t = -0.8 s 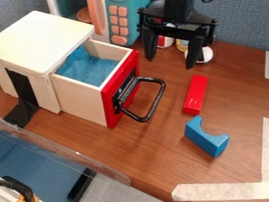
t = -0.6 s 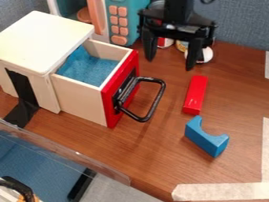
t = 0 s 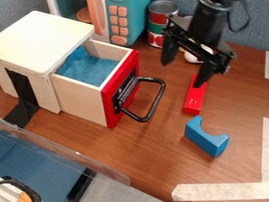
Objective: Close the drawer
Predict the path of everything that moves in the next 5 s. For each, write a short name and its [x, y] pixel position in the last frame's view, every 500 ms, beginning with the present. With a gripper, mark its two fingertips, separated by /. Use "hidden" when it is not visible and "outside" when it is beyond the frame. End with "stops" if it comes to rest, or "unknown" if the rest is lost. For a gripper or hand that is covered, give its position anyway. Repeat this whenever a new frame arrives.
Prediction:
wooden drawer with red front: [92, 81] [92, 81] [92, 81] [92, 81] [91, 81] [90, 81] [87, 80] [84, 79] [81, 78] [76, 77] [66, 73]
black robot gripper: [165, 65]/[196, 87] [181, 66]/[194, 93] [191, 75]/[192, 101] [182, 87]/[184, 111] [172, 99]/[176, 122] [162, 111]/[168, 133] [156, 115]/[165, 136] [152, 117]/[163, 137] [147, 118]/[160, 138] [138, 121]/[152, 141] [120, 123]/[137, 140]

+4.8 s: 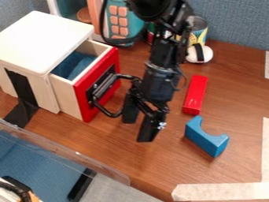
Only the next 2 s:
wooden drawer with red front: [71, 75] [59, 71] [52, 69] [51, 68] [50, 67]
black robot gripper: [129, 123]/[144, 141] [107, 124]/[126, 139] [95, 118]/[117, 132] [100, 101]/[125, 118] [106, 84]/[132, 104]

